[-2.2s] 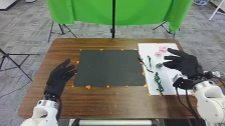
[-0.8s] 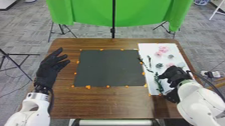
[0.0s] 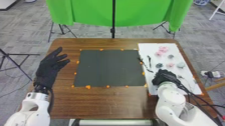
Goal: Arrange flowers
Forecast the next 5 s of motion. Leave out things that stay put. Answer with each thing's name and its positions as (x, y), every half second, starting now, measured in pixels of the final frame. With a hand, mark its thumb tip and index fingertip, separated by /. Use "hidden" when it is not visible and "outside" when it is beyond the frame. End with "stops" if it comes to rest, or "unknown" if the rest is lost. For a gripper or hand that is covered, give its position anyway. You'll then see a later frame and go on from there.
left hand: (66, 64)/(70, 61) (65, 64)/(69, 60) (64, 63)/(68, 59) (64, 58)/(69, 54) (72, 48)/(77, 44) (74, 43)/(79, 40) (74, 42)/(79, 39) (68, 49)/(72, 44) (61, 55)/(65, 50) (57, 59)/(61, 55) (55, 62)/(60, 57)
right hand: (154, 83)/(157, 78) (154, 82)/(157, 78) (147, 75)/(149, 71) (112, 64)/(115, 60) (90, 66)/(92, 61) (87, 70)/(89, 66) (87, 71)/(90, 66) (85, 68)/(91, 61) (114, 68)/(121, 60) (165, 70)/(173, 65) (185, 76)/(193, 72)

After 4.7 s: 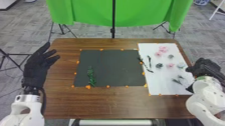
thin branched stem with buds: (184, 83) (184, 83) (184, 83) (167, 79) (128, 72) (104, 72) (103, 77) stops
left hand: (55, 61)/(60, 56) (55, 62)/(60, 57) (55, 63)/(60, 58) (55, 62)/(60, 57) (55, 62)/(60, 57) (55, 60)/(60, 55) (57, 59)/(61, 54) (59, 58)/(64, 53) (61, 57)/(66, 53) (56, 63)/(61, 58) (55, 65)/(60, 61)
right hand: (186, 70)/(193, 67) (185, 80)/(192, 75) (184, 84)/(190, 79) (168, 78)/(172, 74) (130, 70)/(132, 66) (105, 70)/(107, 66) (103, 75)/(105, 71) (101, 77)/(103, 72) (99, 78)/(102, 73) (104, 63)/(110, 57) (143, 54)/(150, 51)

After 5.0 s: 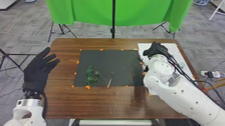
dark green forked stem: (146, 64) (146, 64) (146, 64) (146, 64) (146, 64) (146, 62) (139, 52) (127, 55) (122, 69) (121, 76) (121, 76)
right hand: (143, 54)/(150, 51) (142, 57)/(148, 54) (141, 60)/(146, 57) (141, 61)/(145, 58) (142, 61)/(145, 58) (145, 59)/(148, 56) (139, 51)/(143, 47) (126, 51)/(130, 48) (122, 66)/(126, 62) (125, 71)/(129, 67) (134, 64)/(139, 60)

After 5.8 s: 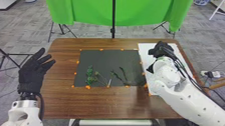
left hand: (50, 67)/(55, 61) (51, 65)/(56, 59) (52, 64)/(57, 59) (51, 64)/(56, 59) (51, 63)/(56, 58) (51, 62)/(56, 57) (51, 62)/(57, 56) (52, 61)/(57, 56) (54, 58)/(60, 52) (62, 48)/(67, 43) (63, 37)/(69, 32)
right hand: (148, 53)/(155, 49) (155, 61)/(161, 57) (153, 66)/(158, 62) (152, 64)/(156, 59) (145, 64)/(150, 59) (139, 64)/(144, 59) (141, 65)/(145, 61) (146, 66)/(149, 62) (132, 66)/(135, 61) (91, 64)/(93, 59) (76, 65)/(76, 59)

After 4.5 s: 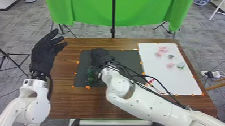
left hand: (62, 48)/(67, 43) (63, 37)/(69, 32) (64, 38)/(70, 33) (64, 39)/(70, 34) (62, 39)/(68, 34) (46, 61)/(51, 56) (45, 66)/(50, 61) (46, 65)/(50, 60) (50, 61)/(54, 56) (54, 56)/(59, 52) (57, 51)/(62, 46)
right hand: (91, 64)/(93, 59) (76, 65)/(76, 59) (78, 69)/(78, 63) (78, 70)/(79, 62) (78, 68)/(79, 58) (98, 55)/(103, 48) (152, 51)/(158, 48) (164, 64)/(170, 60) (138, 61)/(142, 56) (112, 58)/(115, 53) (94, 57)/(95, 52)

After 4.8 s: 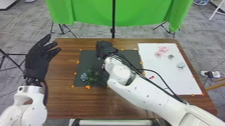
left hand: (56, 54)/(61, 49) (59, 46)/(64, 42) (61, 42)/(66, 37) (61, 41)/(67, 36) (54, 54)/(59, 49) (51, 66)/(55, 60) (51, 69)/(56, 64) (51, 69)/(56, 64) (52, 70)/(56, 65) stops
right hand: (97, 56)/(98, 51) (91, 59)/(91, 54) (87, 62)/(87, 56) (87, 61)/(88, 55) (93, 56)/(97, 50) (125, 52)/(131, 47) (174, 55)/(182, 51) (175, 63)/(181, 59) (176, 67)/(181, 63) (174, 70)/(179, 66) (173, 71)/(177, 67)

